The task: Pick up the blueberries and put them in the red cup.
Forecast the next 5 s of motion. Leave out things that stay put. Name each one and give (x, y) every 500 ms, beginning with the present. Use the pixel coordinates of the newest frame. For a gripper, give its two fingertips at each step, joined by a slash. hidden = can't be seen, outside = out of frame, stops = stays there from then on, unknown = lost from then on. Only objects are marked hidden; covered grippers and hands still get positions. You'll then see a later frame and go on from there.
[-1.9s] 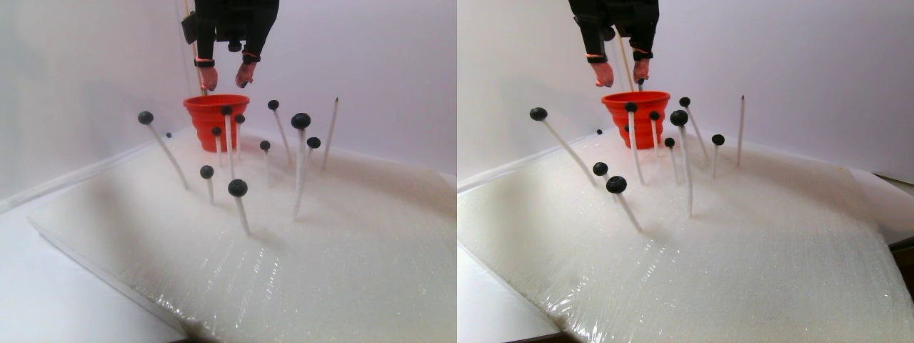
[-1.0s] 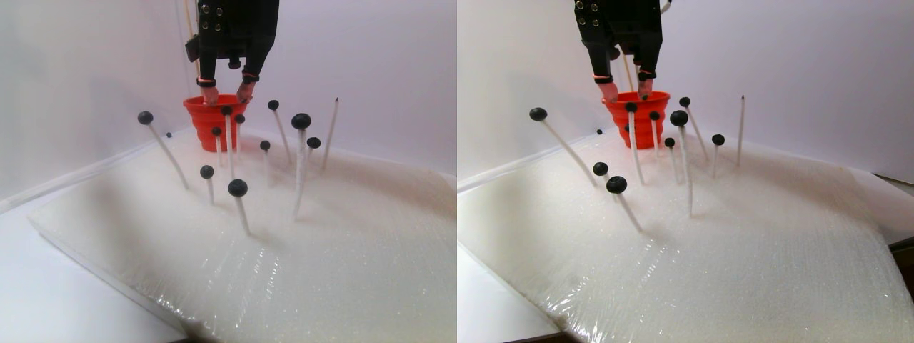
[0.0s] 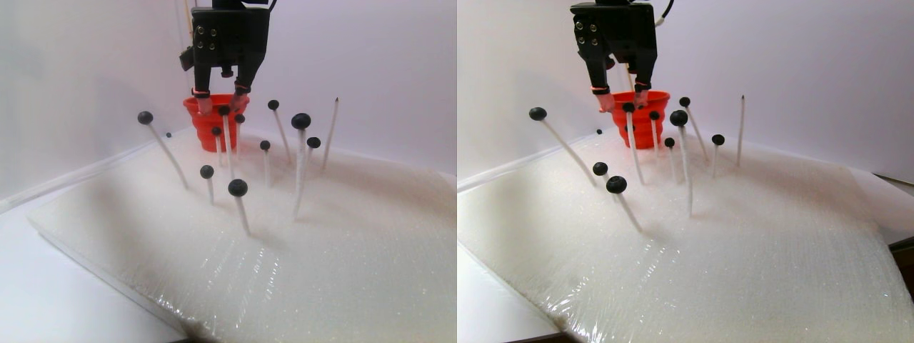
blueberry: (224, 110) (227, 110) (227, 110) (227, 110) (227, 110) (227, 108) (227, 103) (227, 91) (223, 80) (220, 79) hidden
black gripper with pink fingertips: (206, 113)/(237, 110) (211, 114)/(240, 111) (213, 116)/(241, 113) (215, 115)/(240, 112) (216, 114)/(238, 111) (216, 112)/(237, 109) (216, 108)/(237, 105) (217, 95)/(237, 91) (212, 84)/(233, 80) stops

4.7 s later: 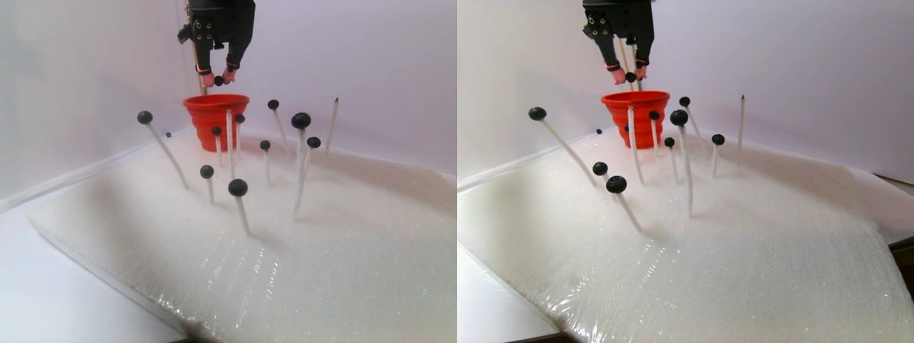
black gripper with pink fingertips: (208, 84)/(228, 80) (207, 87)/(228, 82) (206, 90)/(227, 84) (213, 92)/(234, 88) (217, 94)/(237, 90) (222, 90)/(243, 85) (225, 85)/(247, 80) (229, 91)/(252, 87) (232, 95)/(255, 90) (234, 106)/(257, 101) (233, 114)/(257, 111)

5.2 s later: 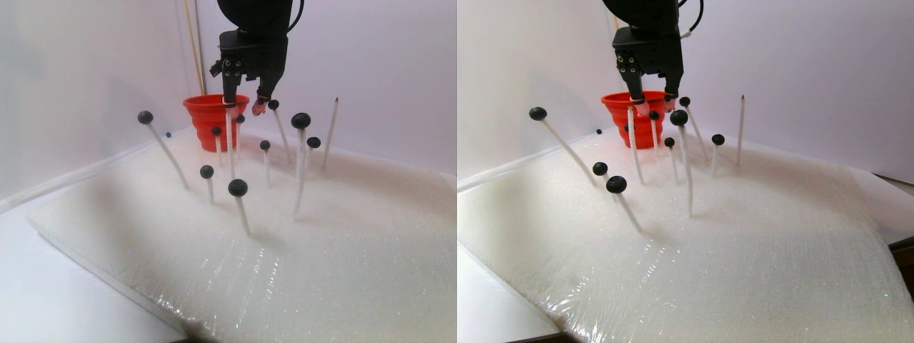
blueberry: (240, 119) (240, 119) (240, 119) (240, 119) (240, 119) (241, 119) (242, 119) (242, 119) (240, 115) (235, 104) (230, 95)
black gripper with pink fingertips: (233, 116)/(257, 113) (226, 117)/(250, 114) (226, 118)/(251, 115) (226, 123)/(250, 120) (227, 121)/(251, 119) (229, 121)/(251, 119) (230, 121)/(251, 119) (231, 122)/(251, 119) (228, 119)/(250, 116) (223, 108)/(245, 105) (219, 100)/(241, 95)

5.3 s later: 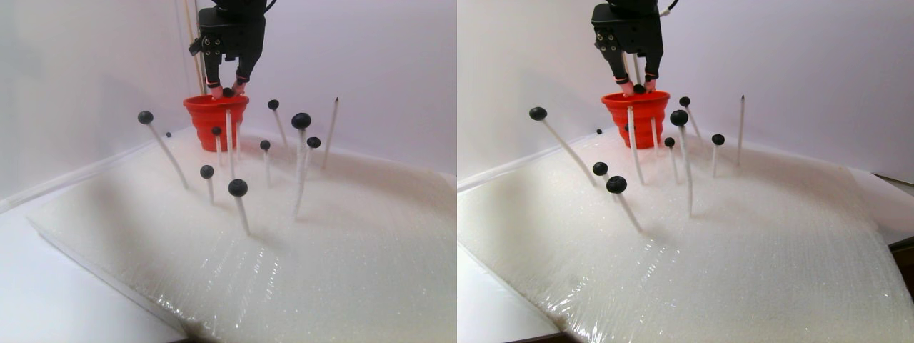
black gripper with pink fingertips: (217, 97)/(238, 93) (213, 87)/(233, 83) (213, 90)/(233, 86) (210, 90)/(231, 86) (208, 87)/(230, 84) (206, 87)/(230, 83) (206, 91)/(231, 86) (207, 95)/(233, 91) (208, 99)/(234, 96) (208, 111)/(236, 108) (208, 120)/(237, 117)

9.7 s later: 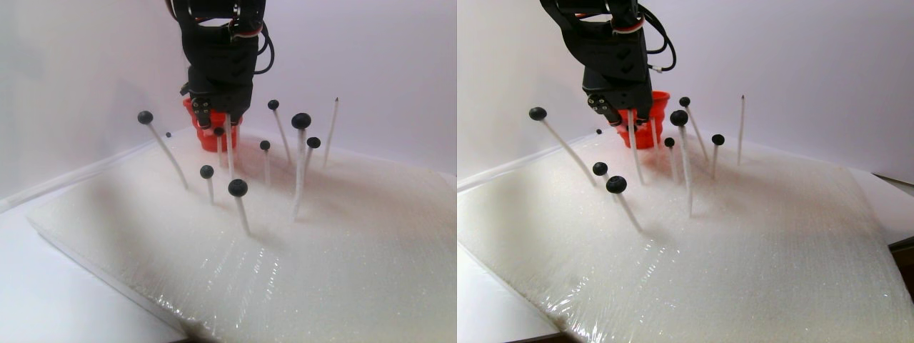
blueberry: (219, 131) (218, 128) (217, 125) (217, 118) (219, 111) (220, 103) (220, 94) (220, 89) (220, 89) (220, 90) hidden
black gripper with pink fingertips: (208, 134)/(230, 131) (208, 131)/(229, 128) (207, 128)/(228, 125) (207, 121)/(228, 118) (209, 115)/(231, 112) (209, 106)/(231, 103) (209, 97)/(230, 94) stops

